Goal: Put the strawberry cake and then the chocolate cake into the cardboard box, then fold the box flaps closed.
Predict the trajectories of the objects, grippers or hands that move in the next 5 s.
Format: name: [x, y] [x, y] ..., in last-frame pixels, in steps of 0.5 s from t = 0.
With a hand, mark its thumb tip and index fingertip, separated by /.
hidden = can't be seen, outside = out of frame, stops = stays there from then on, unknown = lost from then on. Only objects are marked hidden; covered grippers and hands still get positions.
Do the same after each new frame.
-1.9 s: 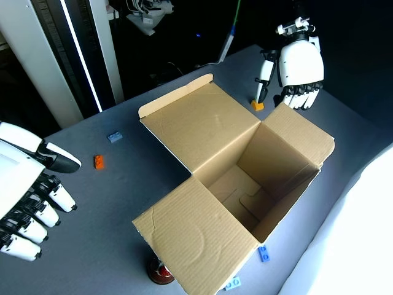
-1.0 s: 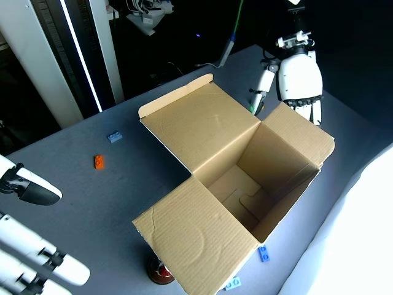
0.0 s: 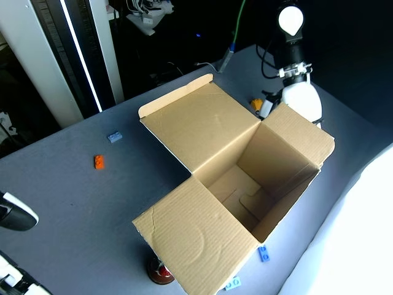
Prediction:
red and white strawberry cake: hidden hidden hidden hidden hidden hidden hidden [325, 113] [316, 109] [306, 106] [295, 109]
left robot hand: [37, 221]/[66, 294] [38, 222]/[70, 294] [43, 222]/[68, 294] [41, 226]/[66, 294] [44, 220]/[66, 294] [51, 214]/[72, 294] [50, 216]/[71, 294] [47, 219]/[69, 294] stops
right robot hand: [255, 132]/[289, 151] [252, 140]/[280, 160] [256, 143]/[277, 162] [261, 144]/[276, 160] [263, 144]/[277, 158] [270, 133]/[289, 150] [286, 123]/[311, 142] [305, 114]/[333, 136] [297, 112]/[322, 135] [289, 110]/[311, 133] [279, 114]/[295, 139]

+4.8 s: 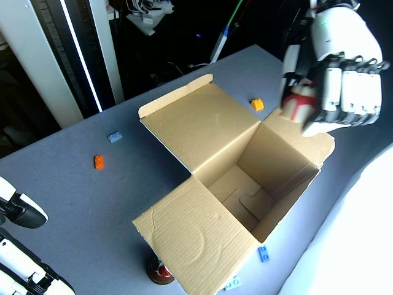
red and white strawberry cake: [300, 103] [287, 118] [274, 133] [267, 150] hidden [239, 211] [234, 197] [225, 192] stops
left robot hand: [47, 219]/[72, 294] [49, 218]/[74, 294] [51, 217]/[76, 294] [53, 216]/[78, 293] [54, 215]/[79, 292] [53, 216]/[78, 292] [53, 217]/[77, 293] [55, 216]/[77, 294] [71, 212]/[93, 294] [108, 220]/[134, 294] [134, 233]/[161, 294]
right robot hand: [284, 108]/[305, 133] [273, 122]/[281, 148] [262, 136]/[258, 164] [256, 152]/[248, 181] [252, 159]/[245, 191] [248, 159]/[242, 199] [250, 149]/[254, 199] [275, 140]/[303, 190] [294, 121]/[343, 166] [298, 102]/[366, 140] [288, 96]/[344, 132]

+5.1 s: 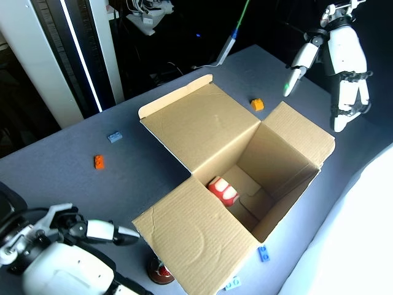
brown chocolate cake: [161, 270] [161, 270] [161, 270] [161, 269] [160, 265] [158, 261] [145, 261] [116, 271] [91, 287] [149, 238] hidden
left robot hand: [139, 236]/[166, 294] [146, 238]/[173, 294] [153, 239]/[181, 294] [159, 241]/[186, 292] [158, 242]/[181, 286] [157, 243]/[175, 280] [146, 245]/[161, 278] [121, 254]/[135, 288] [94, 265]/[110, 294] [146, 216]/[173, 256] [188, 189]/[220, 221]
right robot hand: [286, 95]/[337, 131] [279, 94]/[327, 128] [272, 92]/[317, 125] [267, 91]/[308, 122] [265, 89]/[306, 121] [263, 87]/[304, 119] [262, 86]/[303, 118] [263, 85]/[302, 116] [259, 81]/[294, 114] [264, 78]/[299, 117] [266, 79]/[301, 117]

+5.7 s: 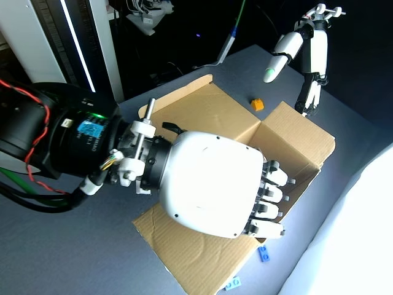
brown chocolate cake: hidden [239, 176] [247, 173] hidden hidden [238, 213] stops
left robot hand: [236, 163]/[272, 178] [233, 168]/[265, 184] [234, 156]/[282, 184] [241, 143]/[311, 190] [220, 163]/[292, 231] [185, 192]/[249, 275] [137, 244]/[175, 294] [93, 254]/[111, 294] [88, 243]/[108, 293] [103, 216]/[134, 281] [130, 207]/[166, 262]
right robot hand: [266, 81]/[301, 117] [265, 82]/[300, 117] [265, 82]/[300, 117] [267, 80]/[301, 117] [272, 72]/[305, 119] [261, 59]/[292, 123] [236, 51]/[262, 129] [233, 67]/[258, 140] [233, 82]/[258, 148] [229, 83]/[254, 149] [237, 73]/[264, 146]

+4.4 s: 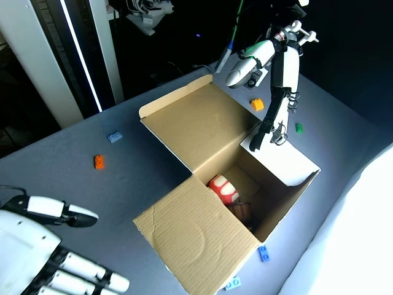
left robot hand: [98, 218]/[128, 285] [124, 208]/[160, 262] [157, 210]/[193, 275] [173, 201]/[223, 270] [201, 189]/[282, 235] [211, 169]/[292, 206] [216, 168]/[285, 204] [217, 169]/[287, 205] [209, 178]/[295, 229] [148, 197]/[193, 262] [87, 217]/[92, 294]
right robot hand: [228, 85]/[253, 150] [233, 76]/[260, 147] [259, 58]/[287, 140] [290, 67]/[311, 132] [286, 68]/[297, 123] [268, 67]/[274, 117] [243, 63]/[250, 114] [230, 60]/[238, 106] [217, 52]/[228, 100] [219, 45]/[232, 96] [220, 39]/[235, 92]

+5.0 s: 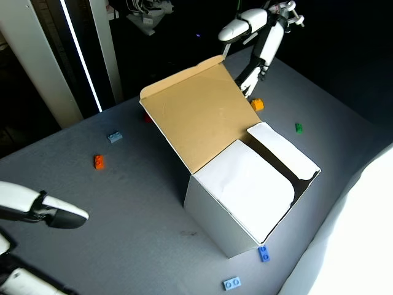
left robot hand: [87, 217]/[92, 294] [76, 222]/[77, 294] [77, 218]/[87, 294] [79, 216]/[98, 294] [79, 216]/[101, 294] [79, 215]/[103, 294] [80, 214]/[106, 294] [81, 213]/[107, 294] [84, 209]/[108, 294] [80, 203]/[95, 282] [71, 196]/[73, 262]
right robot hand: [220, 39]/[235, 92] [241, 40]/[253, 98] [251, 45]/[268, 103] [261, 32]/[268, 114] [252, 40]/[267, 122] [247, 62]/[271, 142] [236, 87]/[264, 164] [224, 95]/[247, 170] [241, 80]/[271, 153] [247, 66]/[280, 130] [236, 60]/[264, 107]

